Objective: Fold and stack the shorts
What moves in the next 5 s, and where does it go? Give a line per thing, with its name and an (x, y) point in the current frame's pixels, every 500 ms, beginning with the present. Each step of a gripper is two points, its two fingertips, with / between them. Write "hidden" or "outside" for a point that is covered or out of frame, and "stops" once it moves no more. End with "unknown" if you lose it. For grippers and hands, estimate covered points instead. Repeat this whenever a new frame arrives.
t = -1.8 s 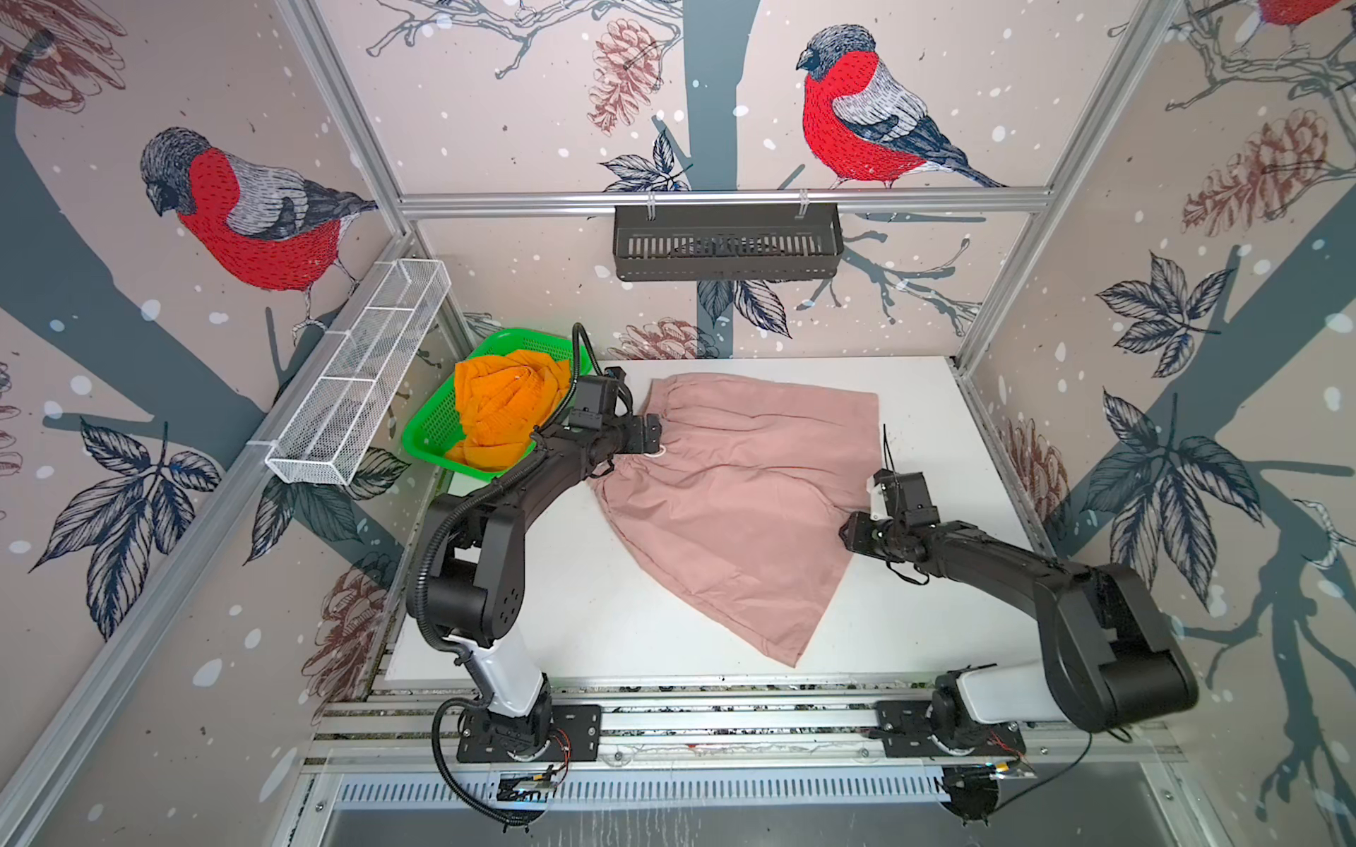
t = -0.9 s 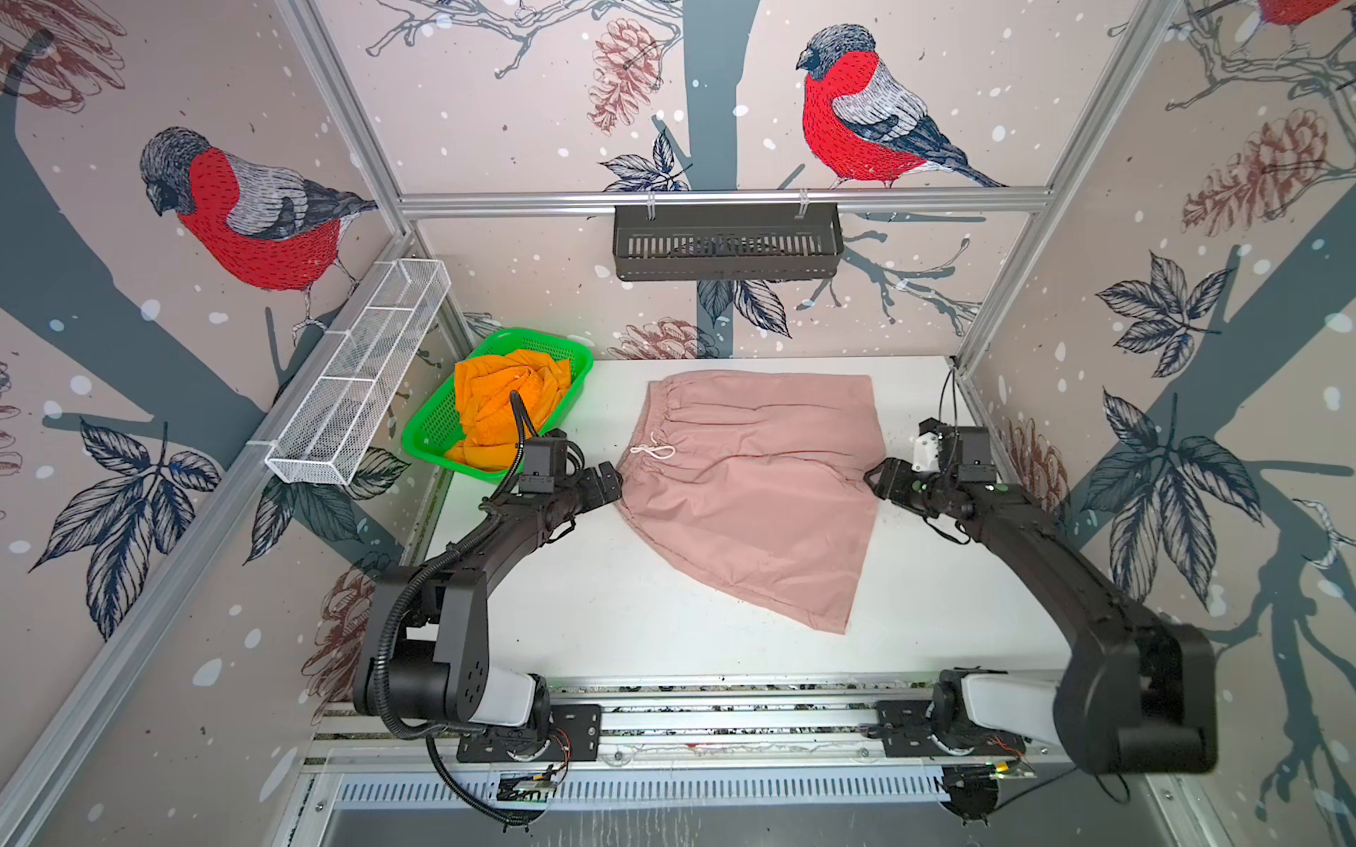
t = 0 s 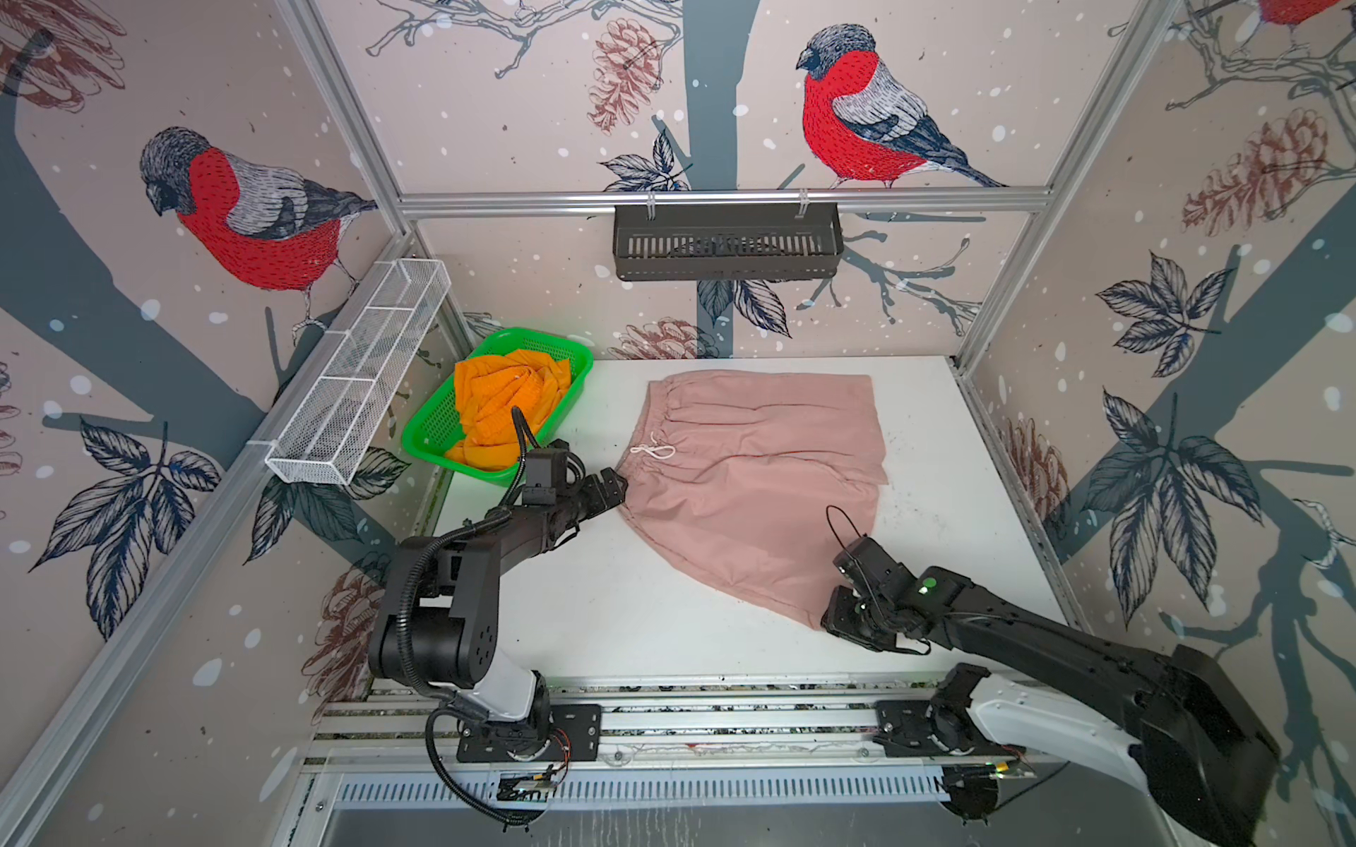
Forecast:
pink shorts: (761, 483) (760, 482) (758, 477) (755, 468) (739, 461) (728, 470) (727, 472) (728, 474) (729, 476) (729, 472) (730, 459)
robot's left gripper: (588, 502)/(626, 483) (595, 493)/(624, 480) (603, 478)/(604, 477) (595, 464)/(597, 463) (575, 447)/(577, 446) (568, 480)/(570, 479) (567, 498)/(570, 498) (563, 496)/(565, 496) (559, 496)/(561, 495) (566, 469)/(568, 469) (563, 453)/(565, 452)
robot's right gripper: (823, 622)/(845, 631) (825, 605)/(826, 606) (834, 589)/(835, 589) (855, 561)/(856, 562) (888, 515)/(890, 515) (905, 483)/(906, 484) (875, 435)/(876, 435) (899, 457)/(901, 457) (856, 412)/(857, 412) (835, 402)/(836, 402) (835, 382)/(836, 382)

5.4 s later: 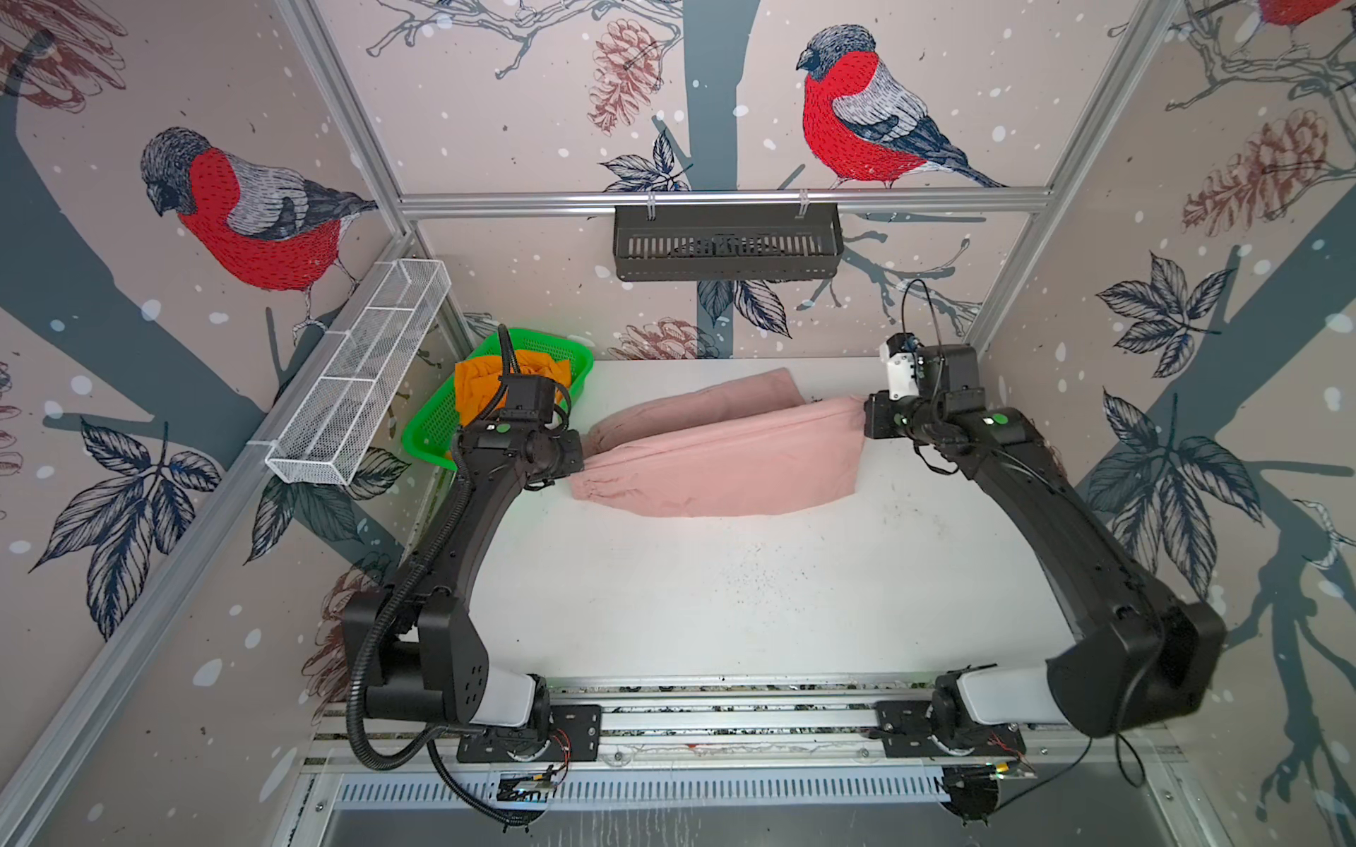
pink shorts: (731, 449) (744, 459) (740, 471) (731, 471) (725, 468) (725, 468) (725, 469) (727, 479) (744, 493) stops
robot's left gripper: (562, 461)/(564, 461) (568, 486)/(570, 485) (567, 490)/(569, 489) (571, 484)/(573, 483) (571, 477)/(574, 477) (535, 457)/(585, 446) (559, 478)/(605, 464) (559, 478)/(605, 464) (573, 474)/(617, 461) (583, 476)/(619, 466) (599, 469)/(601, 468)
robot's right gripper: (868, 406)/(870, 406) (915, 435)/(917, 435) (870, 395)/(871, 395) (830, 388)/(831, 388) (813, 392)/(816, 391) (800, 392)/(828, 389) (823, 471)/(852, 473) (836, 508)/(837, 508) (860, 491)/(890, 499) (839, 459)/(858, 462) (839, 438)/(840, 439)

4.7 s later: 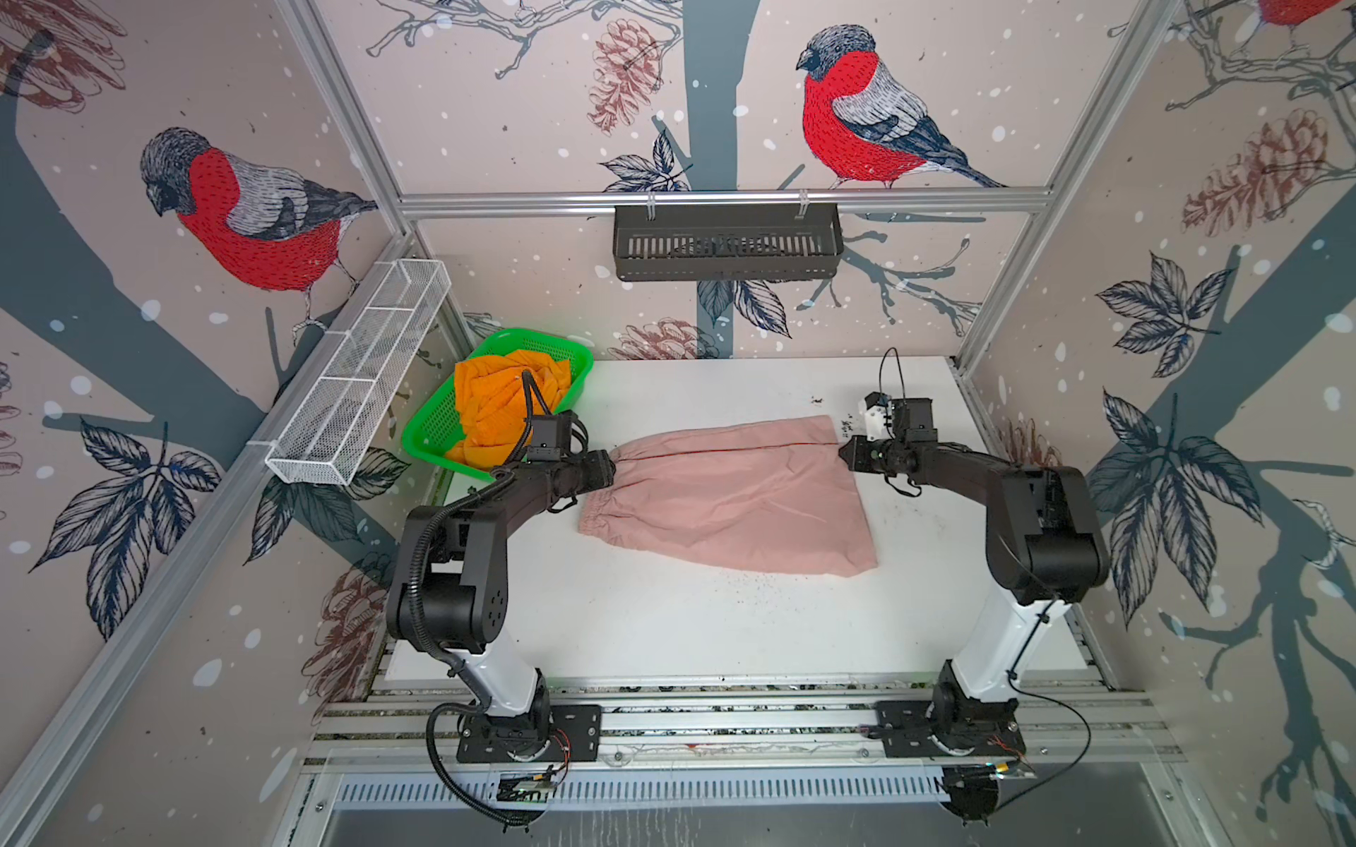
pink shorts: (744, 493) (744, 493) (744, 493) (748, 485) (751, 478) (746, 476) (744, 478) (748, 484) (757, 496) (769, 510) (784, 509)
robot's left gripper: (588, 475)/(614, 468) (597, 466)/(599, 466) (597, 466)/(598, 466) (596, 464)/(597, 463) (593, 460)/(594, 460) (580, 460)/(608, 454) (581, 435)/(627, 426) (616, 438)/(657, 437) (630, 478)/(670, 479) (628, 449)/(670, 449) (628, 492)/(669, 489)
robot's right gripper: (839, 452)/(845, 453) (846, 429)/(847, 429) (836, 457)/(856, 461) (849, 432)/(850, 432) (847, 402)/(848, 403) (822, 412)/(843, 415) (842, 477)/(872, 485) (850, 510)/(855, 511) (864, 531)/(888, 541) (852, 460)/(865, 465) (826, 444)/(837, 448)

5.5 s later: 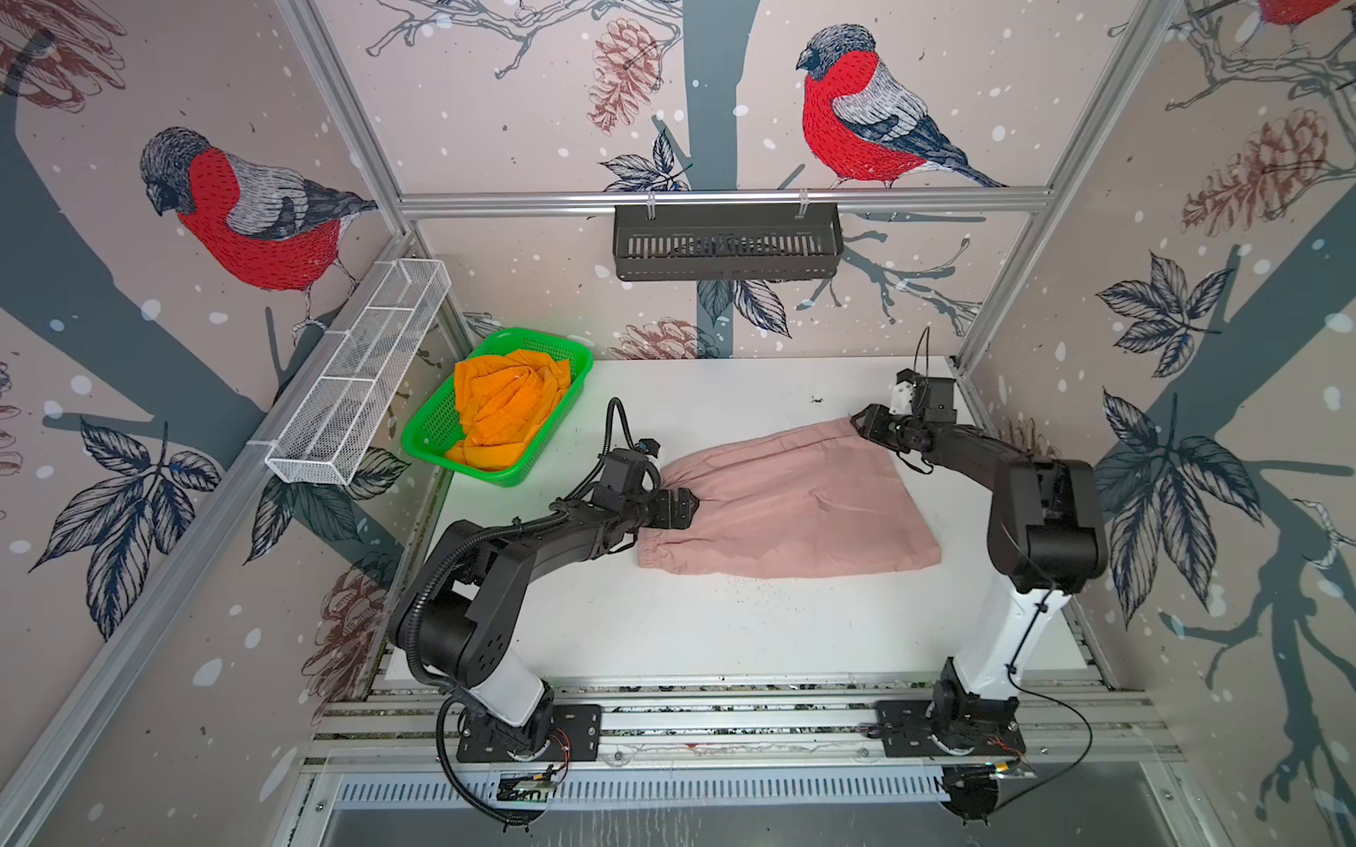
pink shorts: (799, 508) (799, 508) (796, 503) (792, 502) (792, 501) (792, 500) (789, 501) (782, 503) (774, 504) (772, 506) (754, 506)
robot's left gripper: (654, 500)/(696, 502) (586, 438)/(639, 432) (541, 471)/(593, 460) (529, 479)/(580, 464) (532, 485)/(582, 469) (556, 511)/(599, 491) (603, 525)/(635, 504) (624, 530)/(655, 509) (639, 522)/(650, 516) (640, 498)/(643, 497) (634, 463)/(636, 462)
robot's right gripper: (851, 420)/(867, 427) (758, 444)/(782, 434) (666, 561)/(687, 522) (664, 589)/(675, 546) (671, 570)/(678, 543) (680, 562)/(681, 559) (672, 561)/(673, 558) (662, 561)/(664, 558) (653, 560)/(655, 558) (650, 566)/(671, 537) (741, 536)/(745, 532)

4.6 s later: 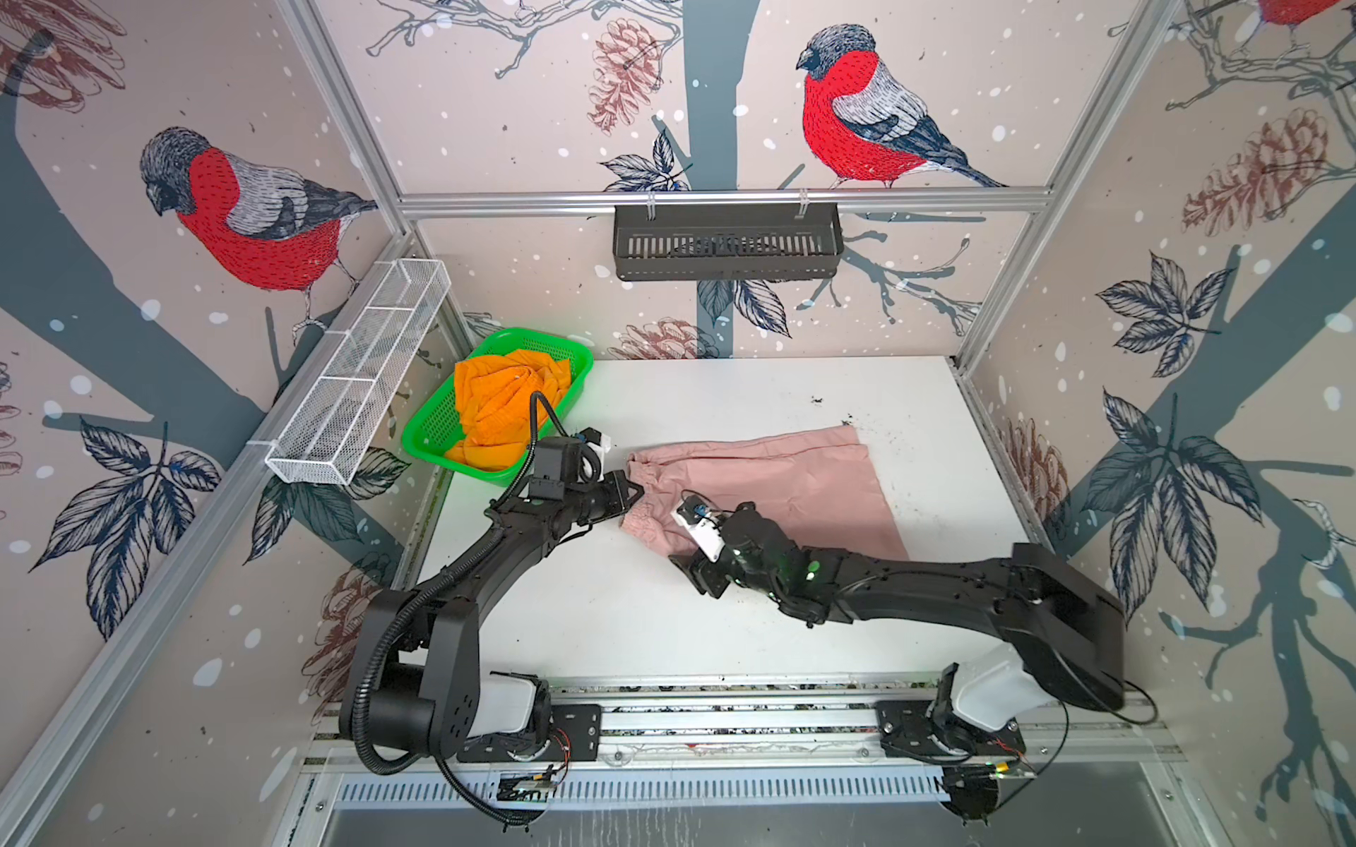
pink shorts: (771, 506) (748, 506) (726, 506) (720, 504) (714, 502) (707, 499) (697, 494) (693, 491) (705, 499) (708, 504) (713, 509)
robot's left gripper: (640, 491)/(642, 490) (630, 457)/(633, 457) (618, 435)/(621, 434) (615, 439)/(618, 438) (617, 431)/(620, 431) (614, 432)/(617, 432) (606, 415)/(610, 415) (613, 414)/(616, 414) (653, 423)/(656, 423) (689, 442)/(693, 443) (722, 463)/(725, 464)
robot's right gripper: (672, 557)/(695, 529) (740, 542)/(742, 540) (678, 568)/(681, 565) (703, 488)/(704, 488) (692, 452)/(693, 452) (687, 451)/(699, 446) (652, 542)/(653, 541) (632, 541)/(643, 529) (735, 567)/(738, 565) (729, 568)/(732, 566) (724, 567)/(729, 564)

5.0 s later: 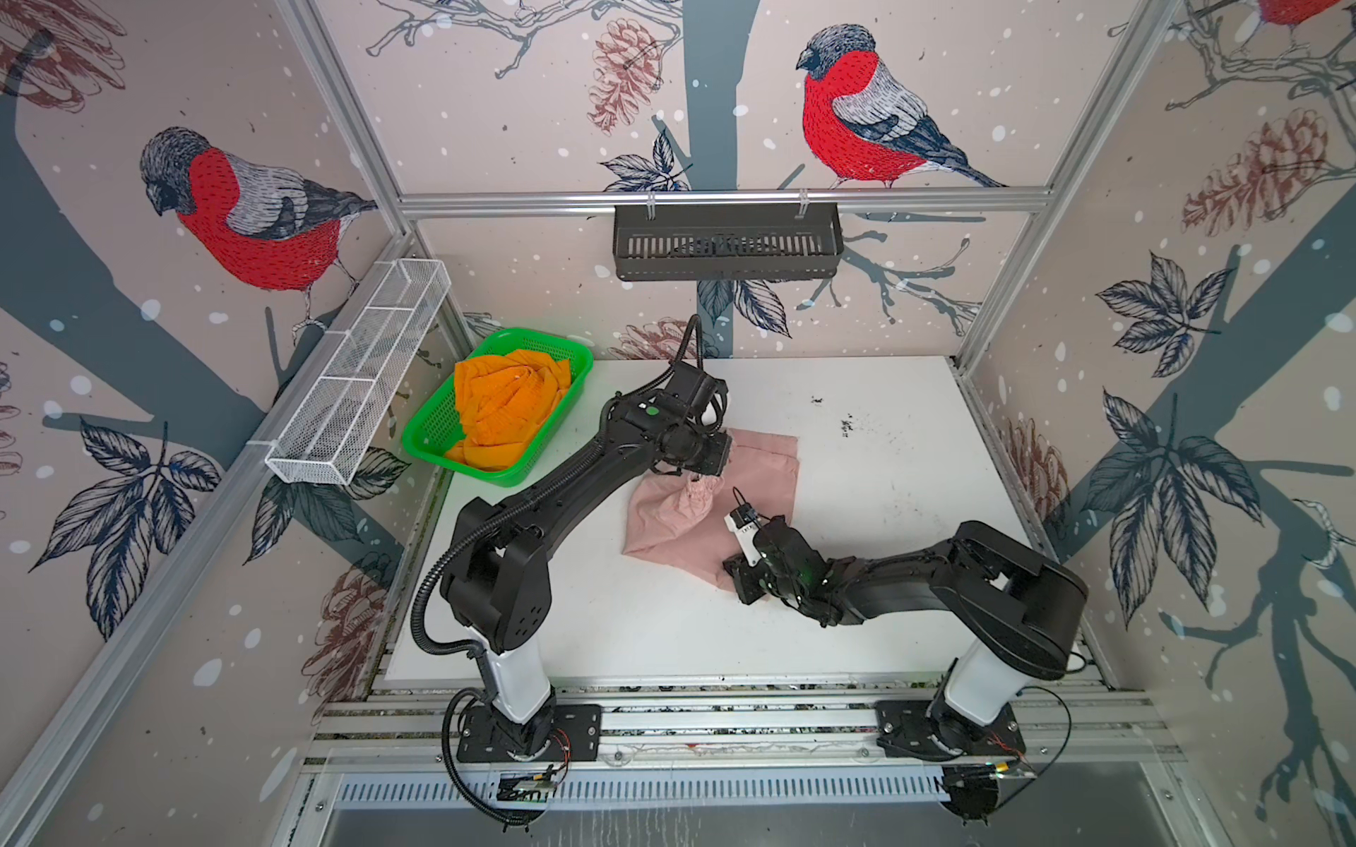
pink shorts: (712, 508) (725, 513) (733, 517) (735, 515) (735, 515) (742, 521) stops
robot's left gripper: (720, 461)/(723, 461) (741, 481)/(771, 492) (711, 450)/(759, 465) (669, 495)/(716, 505) (674, 506)/(719, 518) (671, 557)/(715, 570) (658, 498)/(702, 512) (664, 521)/(708, 525) (699, 544)/(734, 539) (717, 555)/(734, 553) (728, 551)/(730, 551)
robot's right gripper: (725, 567)/(729, 564) (735, 582)/(756, 571) (789, 524)/(812, 519) (760, 478)/(786, 469) (775, 506)/(800, 500) (779, 522)/(793, 519) (786, 537)/(812, 534) (791, 508)/(819, 509) (774, 519)/(796, 520) (765, 528)/(780, 528) (770, 522)/(774, 521)

